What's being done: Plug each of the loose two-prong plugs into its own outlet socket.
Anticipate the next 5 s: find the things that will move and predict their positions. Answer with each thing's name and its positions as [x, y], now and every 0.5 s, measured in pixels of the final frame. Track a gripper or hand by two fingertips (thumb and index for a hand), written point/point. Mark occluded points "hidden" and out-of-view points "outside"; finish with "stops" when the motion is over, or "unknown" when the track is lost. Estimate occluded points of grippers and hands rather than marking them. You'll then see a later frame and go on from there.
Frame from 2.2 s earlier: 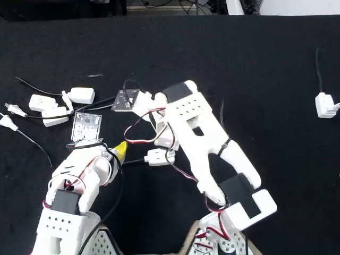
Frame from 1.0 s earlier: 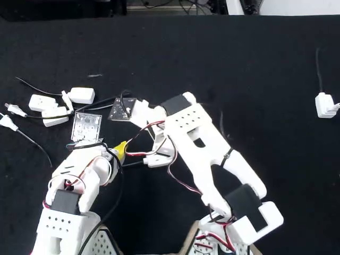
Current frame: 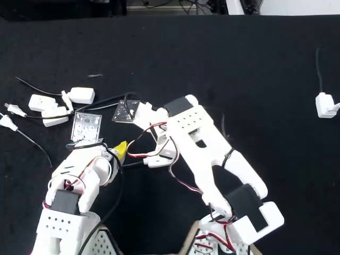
white outlet socket with black cord: [159, 159] [159, 158] [159, 157] [159, 156] [158, 156] [159, 157] [159, 158] [171, 152] [219, 127] [267, 101] [283, 101]
left gripper: [126, 141]/[124, 146] [126, 141]/[124, 146] [126, 141]/[124, 146] [126, 141]/[124, 146] [109, 138]/[107, 142] [87, 131]/[85, 136] [69, 126]/[68, 131] stops
right gripper: [164, 158]/[169, 151] [163, 158]/[168, 151] [163, 157]/[168, 150] [163, 156]/[168, 149] [161, 157]/[166, 150] [161, 158]/[167, 151] [162, 159]/[167, 152] [173, 154]/[179, 147] [221, 127]/[228, 124] [268, 101]/[277, 101] [285, 101]/[293, 102]

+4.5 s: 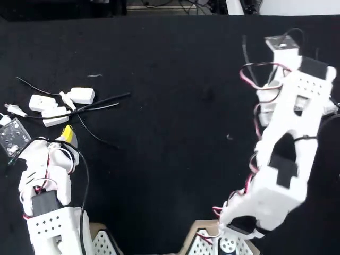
white outlet socket with black cord: [267, 101] [283, 101] [300, 101] [301, 105] [300, 107] [300, 107] [302, 107] [303, 106] hidden hidden hidden
right gripper: [268, 101]/[277, 101] [285, 101]/[293, 102] [301, 102]/[310, 103] [303, 106]/[311, 107] [301, 108]/[310, 109] [301, 105]/[313, 106] [301, 100]/[319, 102] [297, 99]/[318, 101] [285, 102]/[306, 104] [286, 100]/[307, 103] [296, 95]/[317, 98]

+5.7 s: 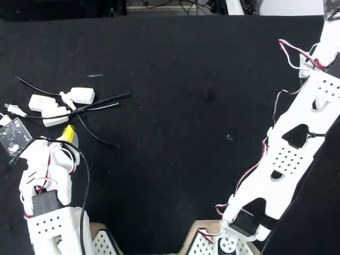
right gripper: [311, 88]/[331, 92] [278, 88]/[299, 91] [265, 116]/[283, 117] [280, 120]/[296, 120] [289, 117]/[304, 118] [298, 114]/[312, 115] [274, 111]/[288, 110] [228, 107]/[242, 104] [188, 105]/[202, 100] [176, 113]/[188, 108] [172, 118]/[183, 111]

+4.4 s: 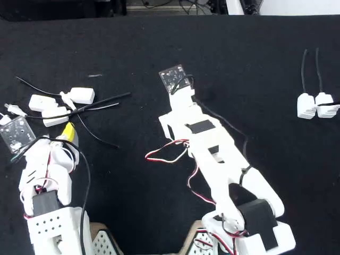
white outlet socket with black cord: [81, 95] [81, 95] [81, 95] [81, 95] [81, 95] [81, 95] [81, 95] [81, 95] [81, 96] [86, 99] [88, 105]
left gripper: [70, 122]/[67, 127] [72, 123]/[66, 126] [69, 115]/[62, 119] [67, 108]/[58, 112] [64, 100]/[54, 106] [63, 87]/[49, 99] [62, 75]/[44, 94] [78, 67]/[53, 94] [80, 66]/[53, 94] [85, 69]/[57, 97] [97, 88]/[62, 103]
right gripper: [176, 112]/[189, 107] [172, 118]/[184, 111] [170, 120]/[182, 112] [168, 121]/[180, 114] stops
human hand: outside outside outside outside outside outside outside outside [15, 236]/[44, 254] [29, 247]/[48, 254] outside

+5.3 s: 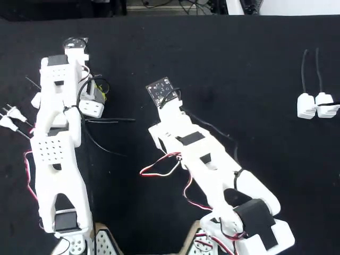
white outlet socket with black cord: [55, 118] [55, 118] [55, 118] [55, 118] [55, 118] [54, 118] [51, 118] [44, 115] [40, 110] [42, 108] [78, 128]
left gripper: [105, 99]/[65, 107] [94, 96]/[52, 104] [67, 113]/[27, 123] [67, 118]/[24, 130] [73, 114]/[38, 132] [68, 112]/[48, 132] [62, 112]/[45, 131] [55, 112]/[33, 124] [54, 107]/[31, 119] [57, 107]/[36, 115] [88, 131]/[71, 128]
right gripper: [166, 123]/[177, 115] [166, 123]/[177, 115] [166, 123]/[177, 115] [166, 123]/[177, 115] [166, 123]/[177, 115] [166, 123]/[177, 115] [166, 123]/[177, 115] [166, 123]/[177, 115] [166, 123]/[177, 115] [168, 122]/[179, 115] [176, 118]/[188, 112]

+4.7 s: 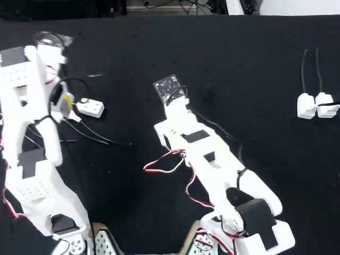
white outlet socket with black cord: [57, 113] [96, 141] [115, 157] [123, 164] [123, 165] [122, 165] [121, 166] [124, 166] stops
left gripper: [70, 112]/[50, 116] [104, 148]/[88, 139] [119, 168]/[107, 153] [121, 178]/[113, 160] [114, 184]/[108, 163] [104, 181]/[98, 164] [101, 172]/[92, 163] [111, 170]/[99, 165] [80, 154]/[67, 152] [42, 136]/[28, 138] [13, 122]/[0, 128]
right gripper: [172, 120]/[183, 113] [179, 117]/[191, 111] [190, 114]/[202, 110] [195, 113]/[209, 110] stops

